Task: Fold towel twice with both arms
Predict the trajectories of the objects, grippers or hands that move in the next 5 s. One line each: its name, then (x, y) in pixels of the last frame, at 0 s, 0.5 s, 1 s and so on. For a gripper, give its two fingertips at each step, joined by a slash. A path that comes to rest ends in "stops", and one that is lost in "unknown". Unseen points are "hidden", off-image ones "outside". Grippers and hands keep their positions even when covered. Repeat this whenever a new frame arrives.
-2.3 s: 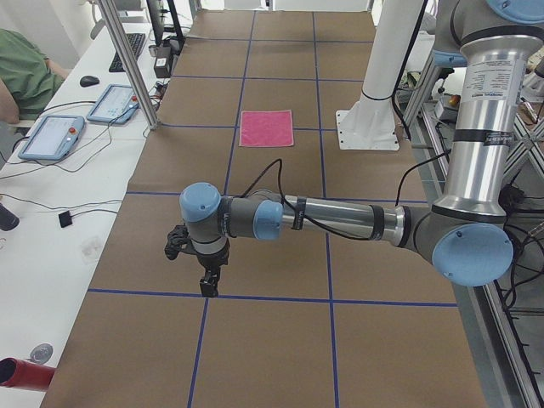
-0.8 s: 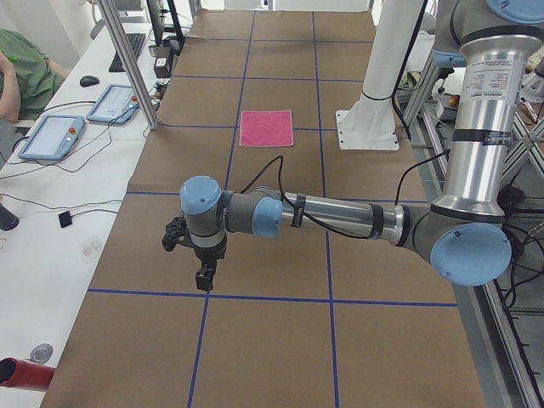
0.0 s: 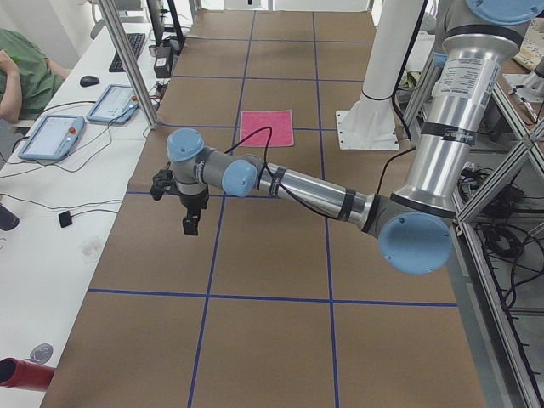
robot's left gripper: (196, 229)/(204, 205) (218, 180)/(219, 160) (246, 156)/(243, 137) (268, 144)/(263, 127) (283, 144)/(277, 127) (289, 145)/(284, 128) (291, 146)/(286, 130) (292, 148)/(287, 132) stops
robot's right gripper: (250, 7)/outside (250, 30)/(252, 24) (253, 43)/(255, 37) (255, 54)/(258, 50) (260, 63)/(263, 60) stops

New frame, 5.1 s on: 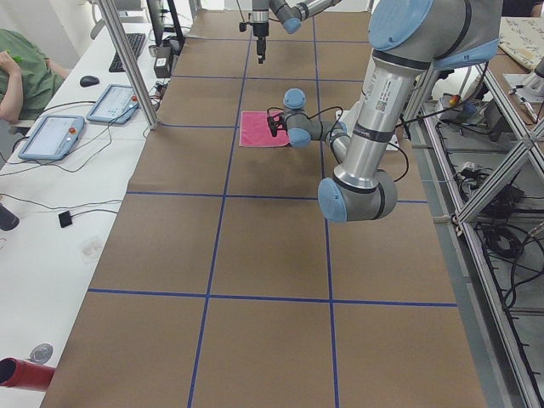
robot's right gripper: (261, 64)/(263, 61) (261, 65)/(264, 62) (264, 72)/(266, 69) (266, 88)/(270, 84) (271, 103)/(276, 99) (276, 111)/(281, 106) (278, 112)/(283, 106) (280, 113)/(285, 108) (283, 114)/(287, 109) stops

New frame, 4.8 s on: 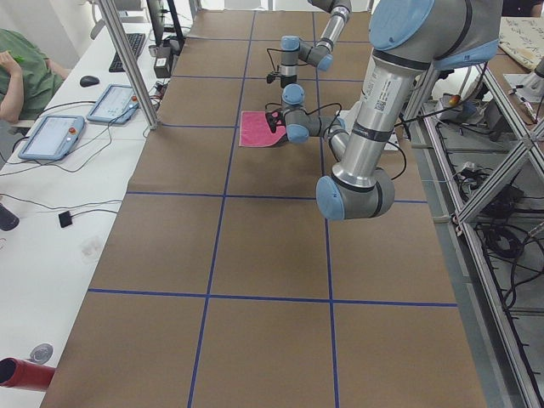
pink and gray towel: (265, 128) (265, 128) (264, 128) (261, 127) (258, 127) (256, 127) stops
robot's left gripper: (288, 133)/(288, 133) (288, 133)/(288, 133) (288, 133)/(288, 133) (286, 131)/(286, 131) (275, 129)/(275, 129) (264, 127)/(264, 127) (259, 130)/(259, 130) (258, 131)/(258, 131) (257, 134)/(257, 134) (253, 137)/(253, 137) (249, 136)/(249, 136)
robot's right gripper: (285, 115)/(289, 110) (286, 116)/(289, 111) (289, 114)/(289, 114) (288, 112)/(288, 112) (279, 107)/(279, 107) (266, 106)/(266, 106) (257, 105)/(257, 105) (248, 108)/(248, 108) (245, 107)/(245, 107) stops

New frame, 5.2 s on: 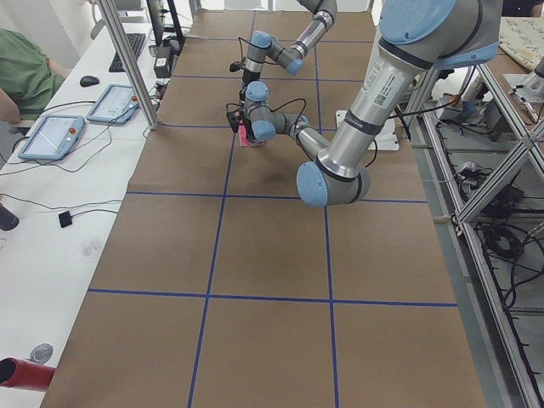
pink and gray towel: (252, 127) (251, 128) (251, 128) (251, 128) (251, 128) (251, 128) (251, 128) (251, 129) (254, 130) (265, 133) (274, 136)
robot's left gripper: (249, 136)/(249, 136) (248, 136)/(248, 136) (249, 139)/(246, 133) (248, 141)/(241, 125) (241, 138)/(233, 121) (239, 137)/(231, 120) (240, 137)/(232, 120) (239, 137)/(231, 120) (238, 136)/(229, 119) stops
robot's right gripper: (242, 108)/(242, 108) (242, 108)/(242, 108) (241, 109)/(242, 108) (238, 108)/(245, 104) (241, 109)/(249, 104) (247, 111)/(255, 105) (250, 112)/(258, 106) (254, 113)/(258, 109) (259, 109)/(260, 109) (274, 111)/(274, 111) (296, 124)/(296, 124)

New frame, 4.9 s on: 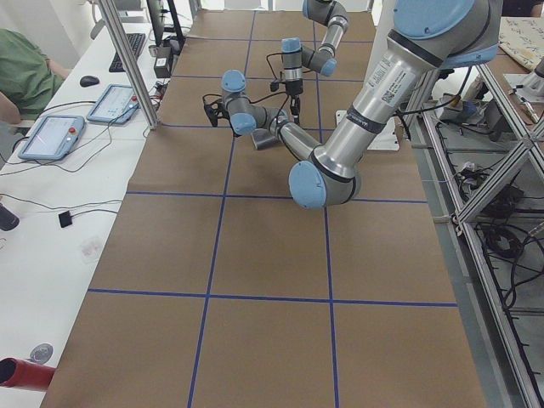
pink and gray towel: (274, 136) (277, 138) (280, 140) stops
robot's left gripper: (235, 135)/(226, 118) (235, 136)/(226, 119) (234, 135)/(226, 118) (231, 136)/(223, 119) (230, 147)/(220, 129) (258, 158)/(249, 140) (293, 154)/(284, 138) (310, 154)/(301, 138) (314, 154)/(306, 140) (313, 154)/(305, 142) (312, 155)/(306, 145)
robot's right gripper: (295, 123)/(295, 123) (299, 133)/(299, 132) (298, 136)/(299, 135) (296, 130)/(298, 126) (276, 102)/(281, 100) (257, 87)/(263, 83) (253, 82)/(258, 76) stops

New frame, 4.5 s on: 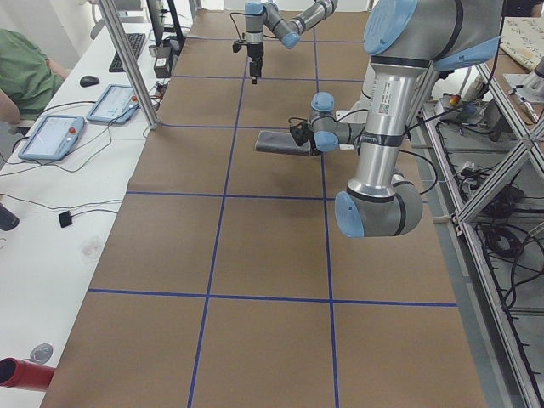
pink and gray towel: (283, 143) (283, 143) (283, 143) (283, 141) (283, 139) (278, 139) (273, 139) (272, 140) (271, 143) (269, 146) (267, 148)
robot's left gripper: (313, 154)/(305, 142) (312, 155)/(306, 145) (310, 153)/(306, 146) (308, 145)/(308, 145) (307, 133)/(307, 133) (297, 123)/(296, 123) (276, 123)/(275, 123) (268, 133)/(268, 133) (269, 141)/(269, 141) (264, 139)/(264, 139) (261, 142)/(261, 141)

